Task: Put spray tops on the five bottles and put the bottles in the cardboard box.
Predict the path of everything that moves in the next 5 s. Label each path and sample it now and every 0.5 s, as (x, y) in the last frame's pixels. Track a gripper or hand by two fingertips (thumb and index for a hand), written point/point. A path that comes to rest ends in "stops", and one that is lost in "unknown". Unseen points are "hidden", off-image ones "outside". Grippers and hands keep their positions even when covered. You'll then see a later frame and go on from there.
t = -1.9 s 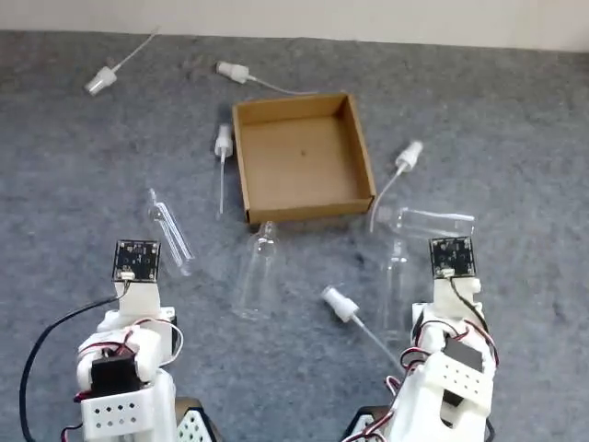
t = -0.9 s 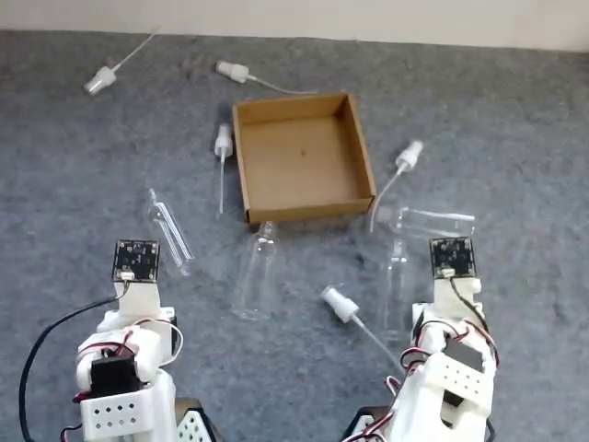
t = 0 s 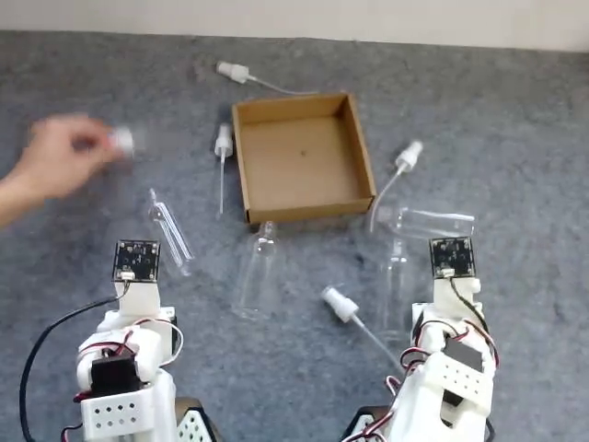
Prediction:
white spray top with tube: (140, 143) (174, 186) (194, 187) stops
hand on the left: (120, 150)/(114, 133) (151, 145)/(159, 113) outside outside outside outside outside outside outside outside outside

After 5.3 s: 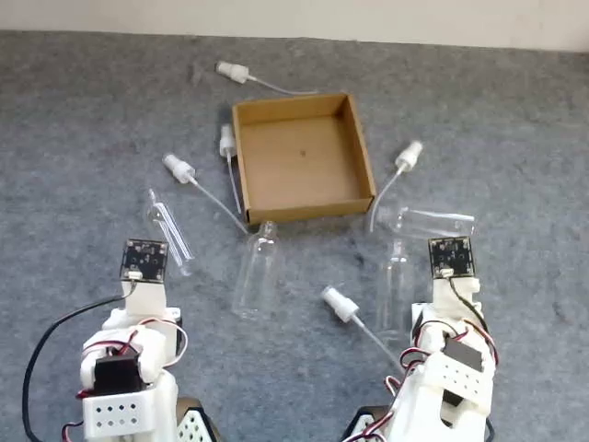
white spray top with tube: (198, 185) (198, 185) (198, 185) (198, 185) (198, 185) (198, 185) (198, 185) (198, 185) (194, 192) (199, 175) (171, 158)
clear plastic bottle: (395, 291) (395, 291) (418, 294) stops
left gripper: (151, 308)/(158, 309) (161, 309)/(168, 311) (162, 309)/(169, 311) (162, 309)/(169, 311) (162, 309)/(169, 311) (129, 271)/(126, 252) (103, 210)/(129, 214) (136, 149)/(171, 136) (158, 173)/(183, 159) (176, 149)/(194, 141) (158, 127)/(174, 124)
right gripper: (438, 306)/(431, 306) (439, 304)/(431, 304) (457, 294)/(449, 294) (494, 273)/(480, 272) (498, 291)/(472, 286) (509, 288)/(475, 284) (509, 288)/(475, 284) (509, 288)/(475, 284) (509, 288)/(475, 284) (508, 289)/(473, 285) (508, 293)/(473, 289)

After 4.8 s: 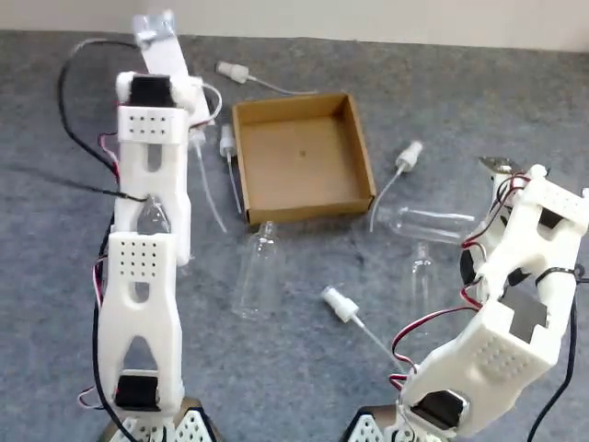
white spray top with tube: (202, 166) (154, 165) (153, 192) (155, 196) (156, 196) (145, 187) (118, 178) (107, 177) (124, 183) (141, 179) (151, 164)
clear plastic bottle: hidden hidden hidden hidden hidden hidden (274, 229) (245, 262) (241, 267) stops
left gripper: (187, 134)/(201, 130) (145, 133)/(162, 132) (150, 158)/(167, 162) (152, 162)/(169, 166) (153, 161)/(169, 164) (136, 148)/(157, 148) (86, 145)/(116, 133) (61, 156)/(94, 134) (79, 161)/(112, 138) (96, 153)/(130, 131) (105, 134)/(140, 114)
right gripper: (508, 290)/(472, 286) (506, 291)/(471, 288) (500, 285)/(466, 282) (495, 293)/(461, 291) (494, 264)/(464, 262) (417, 206)/(385, 211) (272, 207)/(242, 227) (236, 238)/(210, 262) (231, 242)/(205, 266) stops

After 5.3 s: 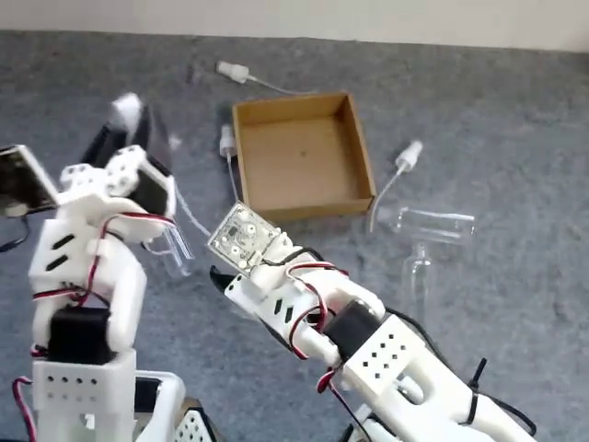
white spray top with tube: (157, 156) (227, 206) (240, 220) (239, 216) (247, 218) (254, 214) (252, 210) (249, 214) (256, 217) (271, 161) (280, 128)
clear plastic bottle: (243, 269) (257, 260) (261, 255) (262, 249) (265, 247) (266, 244) (266, 242) (265, 242) (266, 242) (278, 191) (284, 159)
left gripper: (110, 123)/(145, 104) (193, 172)/(224, 164) (207, 190)/(240, 185) (207, 189)/(241, 185) (219, 193)/(250, 195) (227, 194)/(262, 205) (214, 191)/(257, 208) (164, 167)/(214, 169) (185, 165)/(231, 167) (190, 180)/(235, 183) (191, 184)/(236, 188)
right gripper: (237, 243)/(211, 268) (253, 237)/(227, 261) (259, 233)/(231, 256) (261, 227)/(232, 248) (263, 223)/(235, 244) (264, 218)/(236, 239) (264, 215)/(236, 236) (264, 215)/(236, 236) (266, 215)/(237, 236) (280, 169)/(247, 185) (288, 140)/(254, 154)

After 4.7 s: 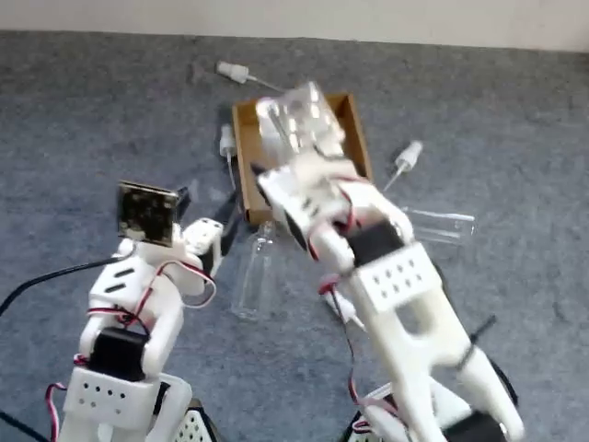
white spray top with tube: (277, 138) (281, 120) (285, 103) (280, 98) hidden hidden hidden hidden hidden hidden hidden
clear plastic bottle: (283, 170) (284, 151) (286, 131) (280, 122) hidden hidden hidden hidden hidden hidden hidden
left gripper: (191, 186)/(237, 190) (191, 182)/(236, 186) (191, 178)/(236, 183) (178, 171)/(209, 171) (180, 168)/(198, 168) (180, 168)/(198, 168) (180, 168)/(198, 168) (180, 168)/(198, 168) (180, 168)/(198, 168) (151, 181)/(169, 180) (121, 195)/(139, 192)
right gripper: (285, 150)/(251, 165) (289, 134)/(255, 146) (293, 117)/(260, 128) (285, 109)/(253, 119) (279, 107)/(249, 116) (280, 110)/(249, 119) (279, 109)/(246, 119) (278, 108)/(241, 120) (271, 88)/(231, 100) (339, 120)/(299, 128) (406, 152)/(368, 156)

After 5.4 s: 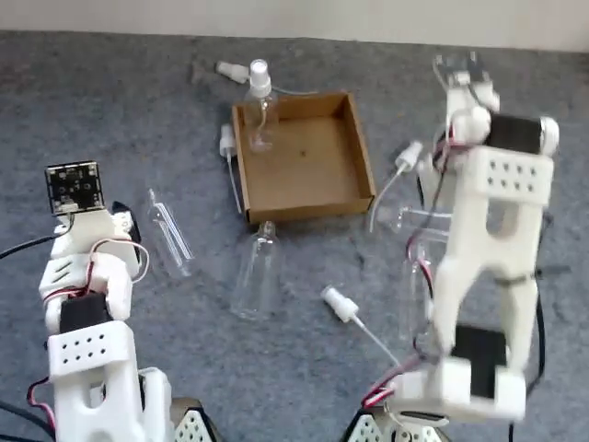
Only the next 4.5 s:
left gripper: (98, 206)/(116, 202) (103, 221)/(121, 217) (108, 242)/(126, 238) (112, 278)/(130, 274) (121, 309)/(138, 304) (123, 315)/(140, 309) stops
right gripper: (459, 178)/(422, 178) (441, 245)/(409, 246) (427, 294)/(400, 296) (422, 292)/(400, 293) stops

